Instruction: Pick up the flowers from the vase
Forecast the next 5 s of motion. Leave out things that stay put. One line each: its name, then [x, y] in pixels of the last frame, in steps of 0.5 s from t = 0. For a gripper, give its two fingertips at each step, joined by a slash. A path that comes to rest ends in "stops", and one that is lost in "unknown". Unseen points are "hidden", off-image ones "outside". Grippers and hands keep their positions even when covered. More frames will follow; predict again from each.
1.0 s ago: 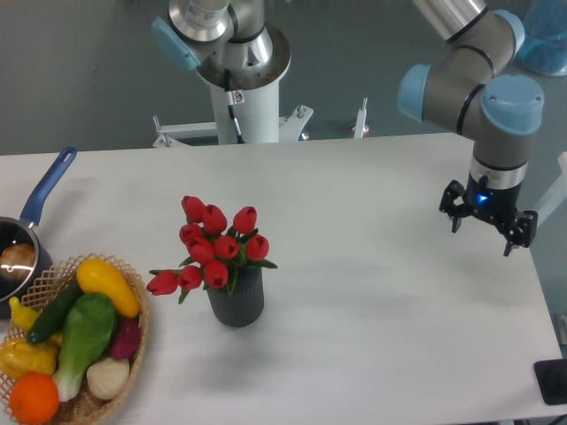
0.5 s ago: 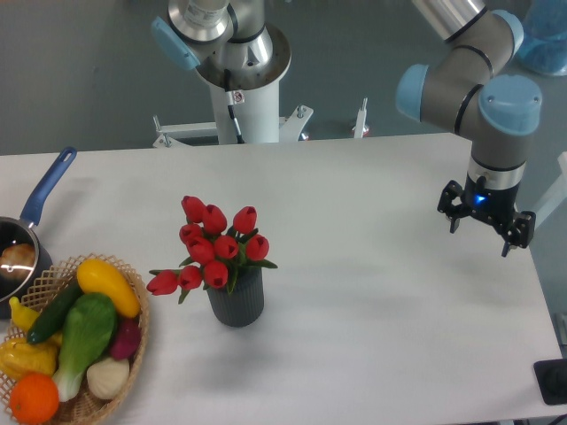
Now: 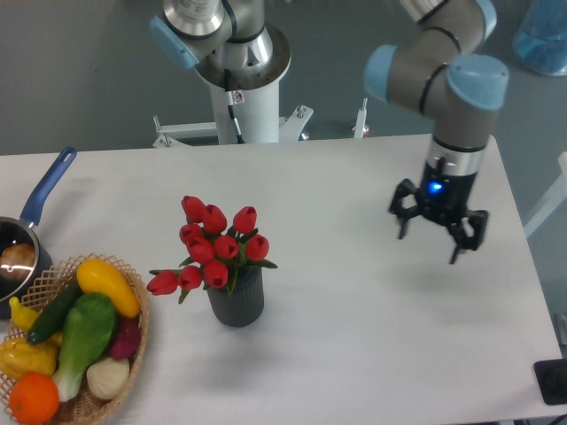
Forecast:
red tulip bouquet: [218, 251] [218, 251] [218, 251] [217, 251] [212, 254] [207, 256] [206, 258] [200, 242] [199, 247] [211, 231] [224, 216]
dark gray ribbed vase: [235, 290] [235, 290] [235, 290] [234, 289] [233, 286] [231, 284] [229, 281] stops
gripper: [450, 255]/[401, 233] [363, 286]/[319, 255] [349, 272]/[300, 243] [325, 271]/[276, 241] [284, 278]/[239, 244] [251, 282]/[211, 245] [254, 281]/[216, 246] [240, 271]/[207, 237] [218, 247]/[218, 247] [223, 239]/[223, 239] [234, 224]/[234, 224]

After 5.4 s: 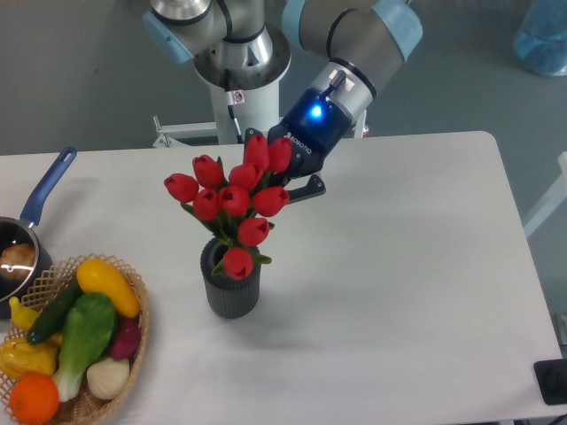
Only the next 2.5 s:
red tulip bouquet: [233, 204] [247, 191] [256, 182] [254, 175] [264, 168] [307, 168]
dark gray ribbed vase: [230, 278] [229, 283] [227, 288] [225, 291] stops
gripper: [245, 214]/[245, 214] [252, 204]/[252, 204] [264, 195]/[264, 195] [252, 189]/[252, 189] [257, 182]/[257, 182] [299, 180]/[299, 180]

